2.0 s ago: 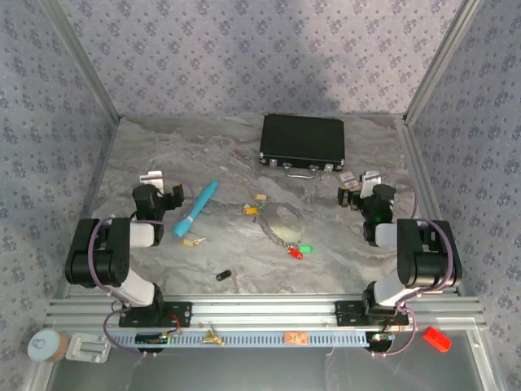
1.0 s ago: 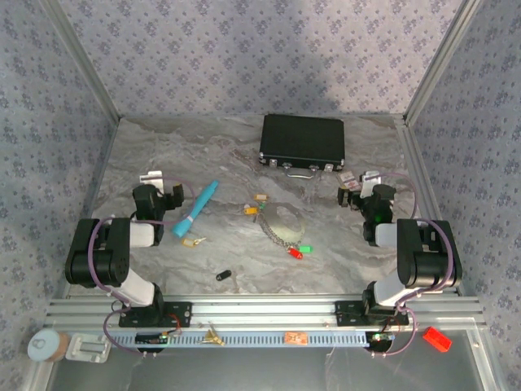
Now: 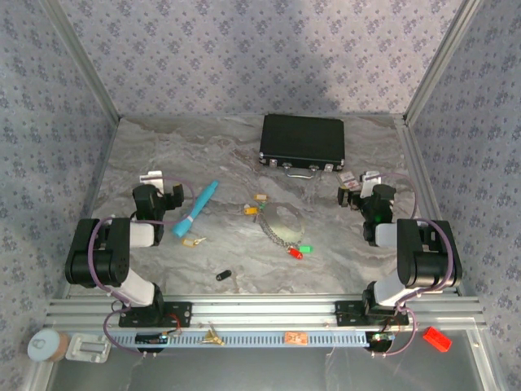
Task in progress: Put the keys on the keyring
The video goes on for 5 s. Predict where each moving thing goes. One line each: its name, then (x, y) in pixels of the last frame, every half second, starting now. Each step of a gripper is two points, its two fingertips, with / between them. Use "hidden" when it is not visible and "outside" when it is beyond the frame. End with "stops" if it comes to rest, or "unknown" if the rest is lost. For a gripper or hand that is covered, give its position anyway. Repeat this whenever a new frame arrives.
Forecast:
robot's left gripper: (147, 188)/(175, 185) (144, 170)/(172, 167) (186, 185)/(209, 181) (212, 214)/(233, 210) (214, 214)/(235, 211) (211, 214)/(230, 210) (211, 214)/(230, 210) (210, 213)/(229, 209) (208, 214)/(227, 210) stops
robot's right gripper: (344, 187)/(371, 187) (344, 165)/(371, 165) (304, 200)/(323, 201) (291, 229)/(300, 231) (285, 240)/(293, 244) (283, 242)/(287, 244) (283, 244)/(287, 246) stops

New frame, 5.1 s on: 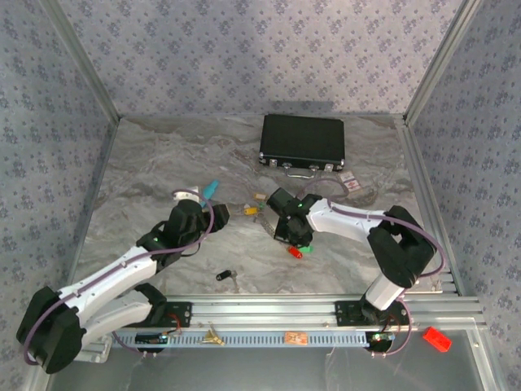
large metal keyring with colored tags: (278, 224) (269, 219) (264, 228) (266, 232) (266, 236) (265, 236) (263, 228) (263, 216) (256, 221) (254, 229) (252, 230)
robot's left gripper: (206, 213)/(224, 208) (203, 206)/(223, 206) (225, 195)/(237, 204) (255, 210)/(259, 218) (262, 219)/(264, 226) (262, 224)/(262, 224) (264, 212)/(264, 212) (265, 208)/(265, 208) (266, 216)/(266, 216) (259, 222)/(259, 222) (260, 223)/(260, 223)
robot's right gripper: (288, 241)/(288, 241) (282, 213)/(282, 213) (274, 208)/(275, 207) (270, 215)/(270, 215) (263, 218)/(264, 218) (261, 221)/(261, 220) (267, 222)/(273, 209) (260, 232)/(264, 224) (262, 221)/(269, 212) (265, 226)/(269, 217) (262, 233)/(264, 227)

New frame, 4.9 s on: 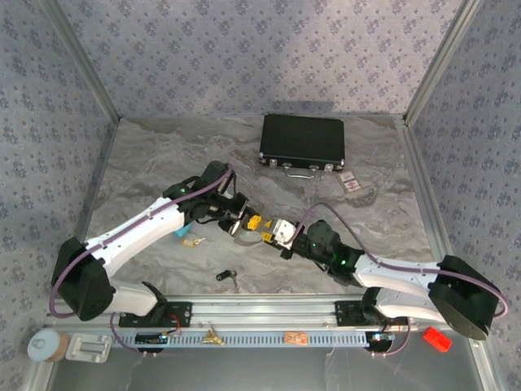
large metal keyring with colored tags: (252, 230) (252, 230) (251, 230) (250, 232) (249, 236) (249, 239) (249, 239) stops
robot's left gripper: (260, 223)/(260, 223) (260, 223)/(260, 223) (260, 223)/(260, 223) (243, 211)/(252, 195) (226, 202)/(234, 207) (240, 224)/(242, 232) (246, 227)/(246, 229) (247, 228)/(247, 228) (248, 231)/(248, 231) stops
robot's right gripper: (262, 232)/(265, 227) (259, 228)/(262, 222) (258, 224)/(258, 223) (257, 224)/(258, 224) (255, 227)/(255, 226) (253, 229)/(254, 228) (252, 229)/(252, 229) (253, 232)/(256, 223) (255, 236)/(257, 231) (252, 236)/(253, 232) (251, 237)/(252, 233)

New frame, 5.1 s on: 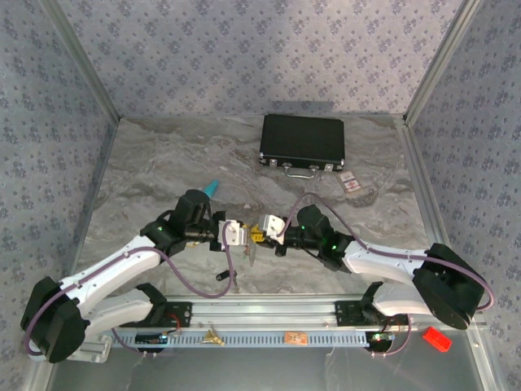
large metal keyring with colored tags: (250, 244) (251, 244) (250, 244) (250, 244) (248, 243) (249, 239) (254, 233) stops
robot's left gripper: (249, 233)/(249, 233) (247, 230)/(247, 235) (246, 233)/(246, 233) (246, 233)/(246, 233) (240, 221)/(242, 237) (206, 208)/(216, 215) (210, 257)/(220, 254) (218, 268)/(227, 267) (227, 268)/(235, 268) stops
robot's right gripper: (251, 236)/(252, 233) (251, 235)/(251, 235) (250, 235)/(251, 235) (249, 236)/(249, 234) (249, 234)/(249, 233) (253, 228)/(253, 228) (258, 227)/(258, 227) stops

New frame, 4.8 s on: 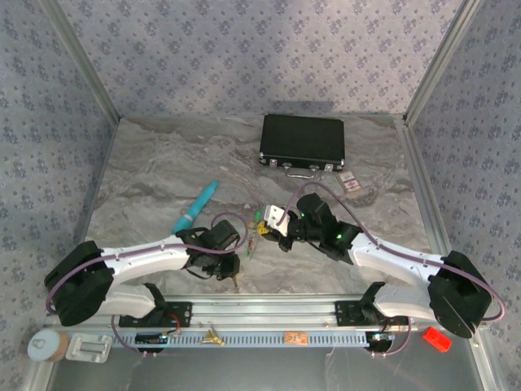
key with black tag: (227, 277) (227, 278) (226, 279) (226, 278) (224, 277) (216, 274) (216, 275) (214, 275) (214, 269) stops
robot's left gripper: (228, 269)/(236, 269) (228, 269)/(234, 269) (223, 266)/(223, 266) (221, 267)/(233, 268) (216, 271)/(228, 273) (205, 261)/(218, 263) (215, 268)/(225, 269) (218, 268)/(223, 269) (214, 263)/(214, 263) (213, 262)/(213, 262) (209, 265)/(218, 265)

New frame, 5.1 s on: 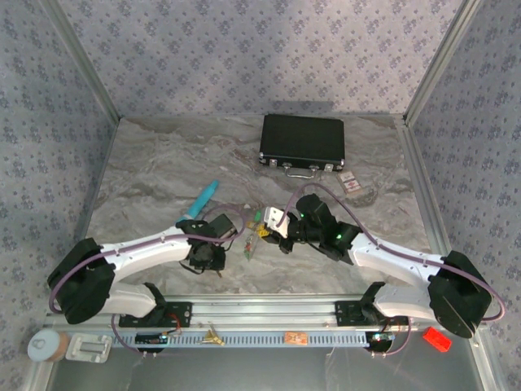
robot's left gripper: (208, 264)/(218, 264) (209, 261)/(218, 261) (212, 262)/(219, 262) (215, 261)/(216, 261) (205, 258)/(208, 258) (211, 261)/(222, 261) (214, 259)/(219, 260) (211, 256)/(211, 256) (210, 260)/(212, 260) stops

